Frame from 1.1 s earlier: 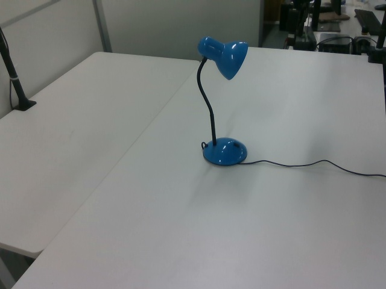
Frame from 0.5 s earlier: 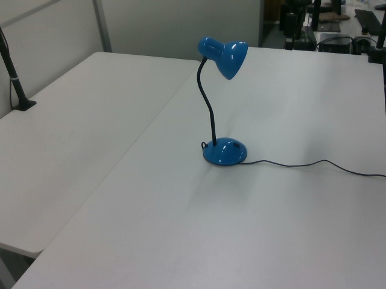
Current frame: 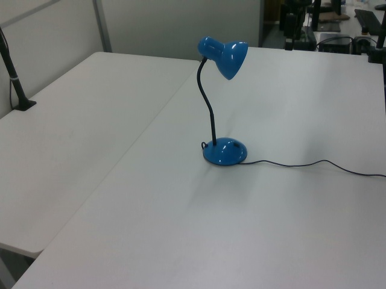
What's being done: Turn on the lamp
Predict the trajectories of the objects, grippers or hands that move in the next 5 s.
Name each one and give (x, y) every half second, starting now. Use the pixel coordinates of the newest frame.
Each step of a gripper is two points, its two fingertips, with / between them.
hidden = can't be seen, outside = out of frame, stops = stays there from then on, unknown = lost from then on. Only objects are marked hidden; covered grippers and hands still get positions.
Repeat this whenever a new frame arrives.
gripper: (296, 40)/(289, 50) (299, 45)/(307, 54) (292, 70)/(296, 76) (259, 115)/(259, 115) (242, 136)/(242, 136) (234, 145)/(233, 145) stops

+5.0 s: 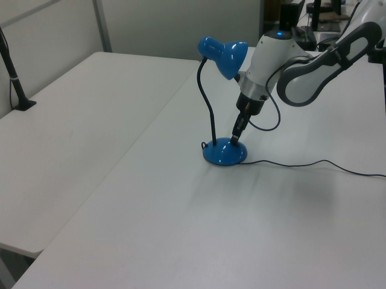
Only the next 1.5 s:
gripper: (234, 142)/(234, 142) (234, 143)/(234, 143) (261, 136)/(260, 137) (295, 94)/(295, 105)

